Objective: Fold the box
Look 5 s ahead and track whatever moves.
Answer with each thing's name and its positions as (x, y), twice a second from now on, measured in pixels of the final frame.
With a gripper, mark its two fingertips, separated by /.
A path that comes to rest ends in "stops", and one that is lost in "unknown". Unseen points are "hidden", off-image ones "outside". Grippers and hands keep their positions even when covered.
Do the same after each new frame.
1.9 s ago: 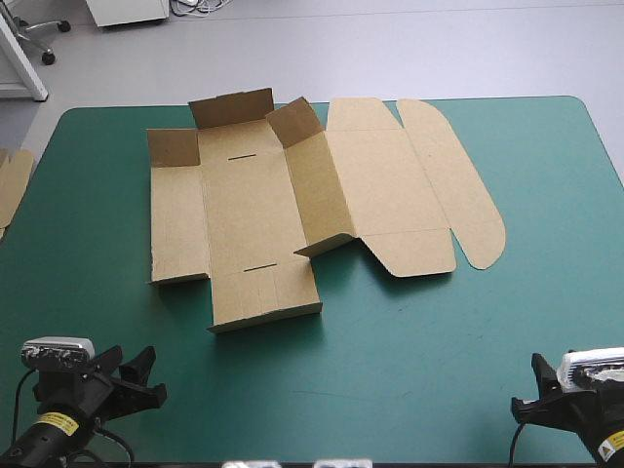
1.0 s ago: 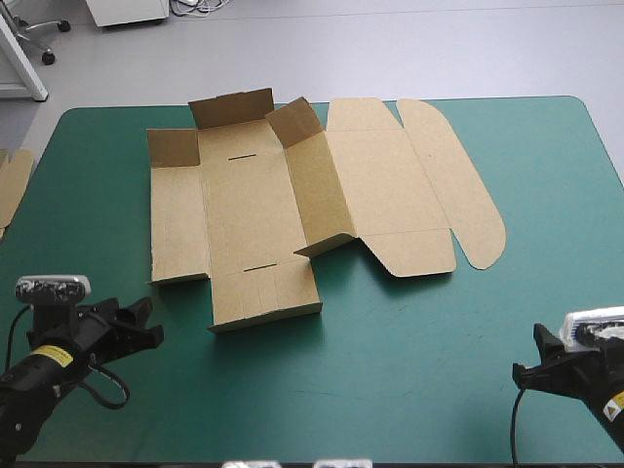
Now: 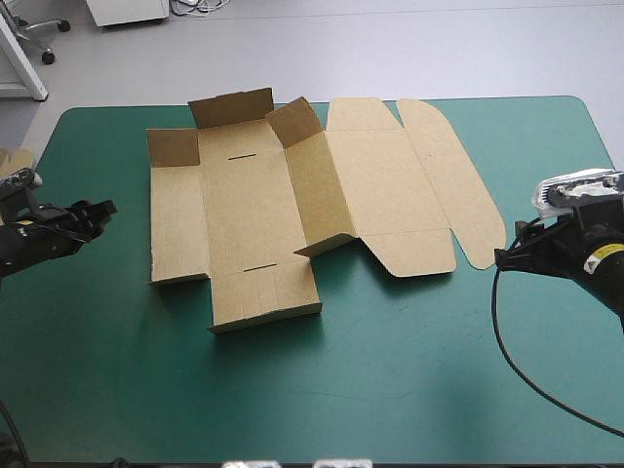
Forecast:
left gripper: (103, 204)/(115, 210) (105, 213)/(124, 226) (145, 219)/(159, 232) (169, 223)/(180, 236) (163, 204)/(172, 215) (124, 192)/(140, 202) (122, 212)/(138, 224) (119, 233)/(136, 245) (153, 233)/(165, 239) (180, 229)/(189, 231) (188, 228)/(194, 228)

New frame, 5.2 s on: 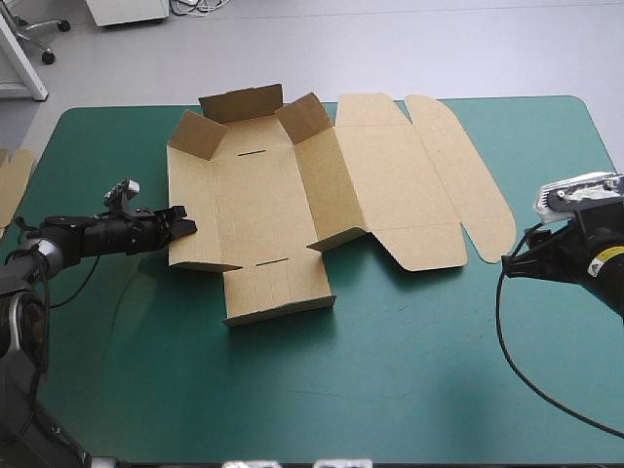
brown cardboard box: (331, 196) (344, 231) (338, 255) (336, 271) (333, 287) (333, 300) (342, 310) (350, 316) stops
left gripper: (191, 227)/(196, 227) (196, 211)/(200, 212) (201, 187)/(204, 185) (230, 192)/(233, 190) (259, 196)/(262, 194) (279, 195)/(282, 192) (296, 195)/(299, 189) (310, 199)/(313, 193) stops
right gripper: (527, 230)/(549, 230) (528, 230)/(551, 230) (528, 230)/(551, 230) (529, 228)/(552, 228) (530, 226)/(553, 226) (528, 215)/(552, 214) (521, 182)/(538, 174) (508, 152)/(516, 140) (491, 147)/(497, 137) (477, 164)/(482, 155) (463, 180)/(467, 174)

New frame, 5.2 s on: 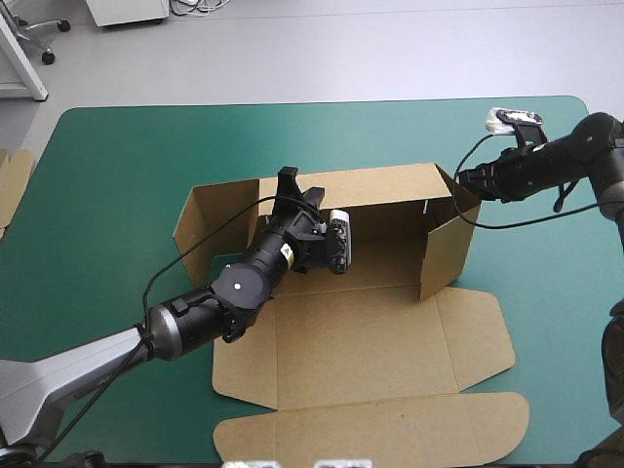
brown cardboard box: (345, 318) (343, 316) (343, 316) (343, 316) (343, 316) (342, 316) (343, 315) (348, 314) (351, 316) (360, 327) (360, 326)
left gripper: (313, 199)/(316, 193) (312, 198)/(315, 192) (312, 198)/(315, 192) (312, 198)/(315, 192) (312, 198)/(315, 192) (313, 198)/(316, 192) (315, 196)/(318, 190) (316, 195)/(319, 188) (321, 213)/(332, 191) (359, 251)/(375, 209) (301, 156)/(315, 146)
right gripper: (458, 185)/(462, 179) (456, 217)/(459, 211) (446, 227)/(450, 222) (435, 231)/(439, 226) (423, 231)/(429, 226) (413, 227)/(422, 221) (415, 214)/(435, 204) (429, 204)/(439, 200) (428, 203)/(436, 199) (419, 206)/(427, 202) (419, 206)/(427, 202)

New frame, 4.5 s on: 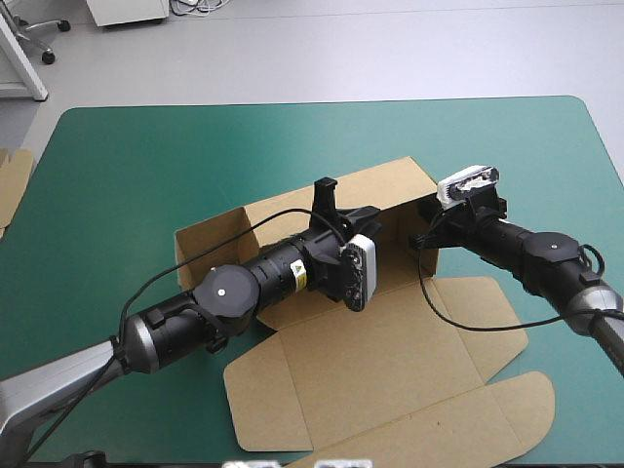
brown cardboard box: (361, 328) (360, 326) (358, 323) (357, 322) (362, 313) (368, 299) (367, 303) (364, 298) (362, 292) (360, 287) (360, 287)
left gripper: (362, 254)/(378, 211) (296, 148)/(310, 140) (166, 87)/(196, 99) (38, 136)/(85, 146) (49, 214)/(87, 223) (82, 246)/(115, 259) (91, 252)/(119, 266) stops
right gripper: (418, 206)/(426, 202) (419, 206)/(427, 202) (422, 206)/(430, 202) (427, 206)/(434, 203) (433, 193)/(440, 190) (436, 174)/(443, 171) (426, 177)/(433, 175) (420, 169)/(432, 167) (427, 164)/(445, 159) (462, 169)/(486, 158) (425, 173)/(449, 165)

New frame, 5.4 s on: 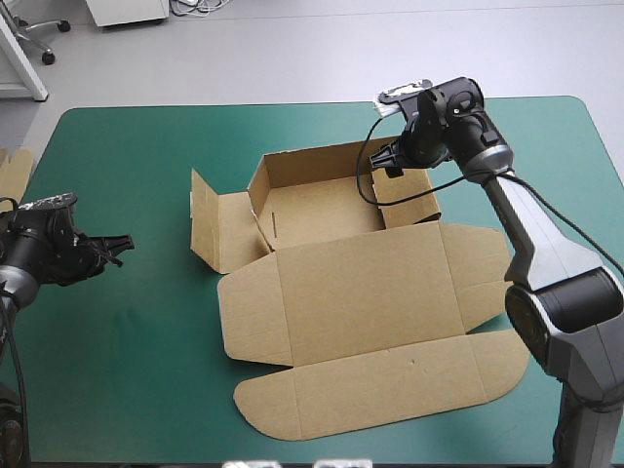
brown cardboard box: (360, 287) (360, 287) (366, 280) (373, 273) (379, 266) (391, 255) (394, 266) (397, 264) (405, 262) stops
left gripper: (95, 252)/(122, 265) (95, 252)/(122, 265) (95, 251)/(122, 265) (95, 251)/(123, 265) (96, 250)/(123, 264) (121, 239)/(135, 247) (201, 211)/(206, 216) (245, 192)/(246, 196) (262, 168)/(263, 174) (274, 150)/(275, 158) (271, 138)/(272, 148)
right gripper: (389, 176)/(413, 172) (400, 185)/(427, 180) (413, 178)/(434, 174) (426, 171)/(440, 168) (439, 164)/(447, 162) (473, 140)/(480, 139) (472, 152)/(479, 151) stops

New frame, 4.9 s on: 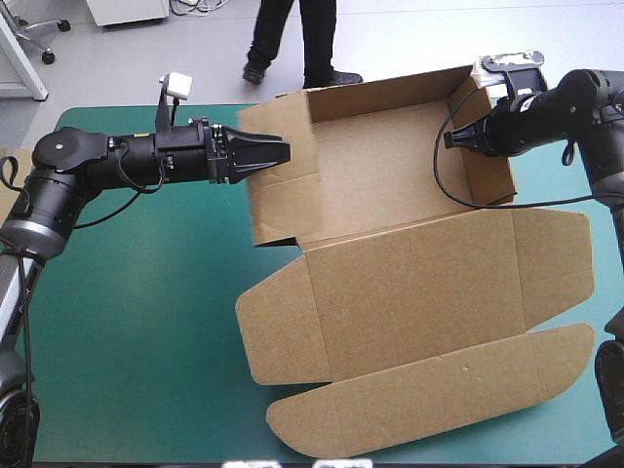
brown cardboard box: (407, 262) (398, 259) (395, 259) (382, 253) (370, 252) (371, 252) (378, 250) (382, 249) (382, 248) (370, 250) (358, 267)
left gripper: (290, 147)/(290, 157) (220, 113)/(223, 124) (102, 112)/(107, 128) (117, 202)/(123, 214) (178, 212)/(182, 218) (216, 194)/(218, 199) (236, 163)/(238, 168) (250, 145)/(253, 152) (272, 149)/(273, 158) (276, 152)/(277, 162) (273, 169)/(275, 177)
right gripper: (473, 150)/(480, 149) (473, 150)/(480, 149) (473, 150)/(480, 149) (466, 145)/(473, 144) (460, 144)/(467, 143) (453, 148)/(459, 147) (451, 149)/(458, 148) (451, 149)/(458, 148) (453, 148)/(460, 147) (444, 154)/(451, 153) (429, 170)/(436, 168)

